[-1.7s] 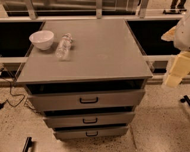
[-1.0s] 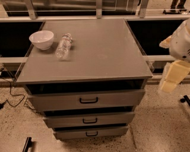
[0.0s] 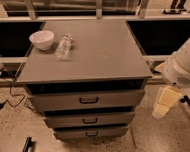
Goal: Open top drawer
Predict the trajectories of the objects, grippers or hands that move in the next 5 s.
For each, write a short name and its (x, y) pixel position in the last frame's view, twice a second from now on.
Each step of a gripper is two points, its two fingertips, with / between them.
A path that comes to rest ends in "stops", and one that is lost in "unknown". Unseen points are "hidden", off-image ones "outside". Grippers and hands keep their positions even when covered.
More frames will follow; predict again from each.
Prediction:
robot gripper with yellow fingers: (155, 69)/(157, 116) (153, 76)/(154, 122) (151, 82)/(151, 128) (146, 91)/(145, 136) (137, 95)/(134, 141) (128, 93)/(126, 139) (124, 92)/(122, 136) (122, 90)/(121, 135) (119, 88)/(118, 131) (115, 86)/(115, 129) (112, 86)/(113, 128)

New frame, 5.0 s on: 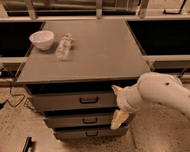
grey top drawer with black handle: (87, 97) (87, 97) (87, 97) (87, 97) (87, 97) (87, 97) (87, 98) (87, 98) (87, 99) (87, 100) (87, 101)
robot gripper with yellow fingers: (112, 86)/(113, 128) (109, 86)/(112, 127) (106, 86)/(110, 125) (104, 86)/(109, 123) (105, 86)/(109, 123) (106, 87)/(109, 123) (106, 87)/(110, 124) (107, 88)/(111, 125) (109, 90)/(113, 127) (110, 91)/(115, 128) (112, 93)/(117, 131)

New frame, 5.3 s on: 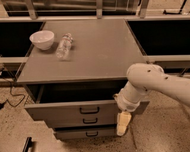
grey top drawer with black handle: (87, 103) (87, 104) (87, 108) stops
robot gripper with yellow fingers: (114, 96)/(120, 134) (115, 98)/(122, 137) (120, 103)/(130, 145) (126, 105)/(138, 150) (127, 110)/(137, 148) (128, 119)/(132, 137) (129, 126)/(130, 129) (127, 121)/(128, 124) (123, 113)/(124, 115) (120, 109)/(120, 112) (116, 106)/(117, 109)

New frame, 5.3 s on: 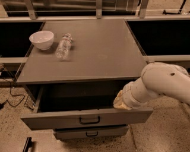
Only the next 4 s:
robot gripper with yellow fingers: (114, 104)/(114, 107) (112, 103)/(113, 106) (113, 102)/(113, 105) (112, 100)/(113, 103) (111, 99)/(112, 102) (110, 99)/(111, 102) (110, 101)/(111, 104) (111, 103)/(112, 106) (112, 105)/(113, 108)

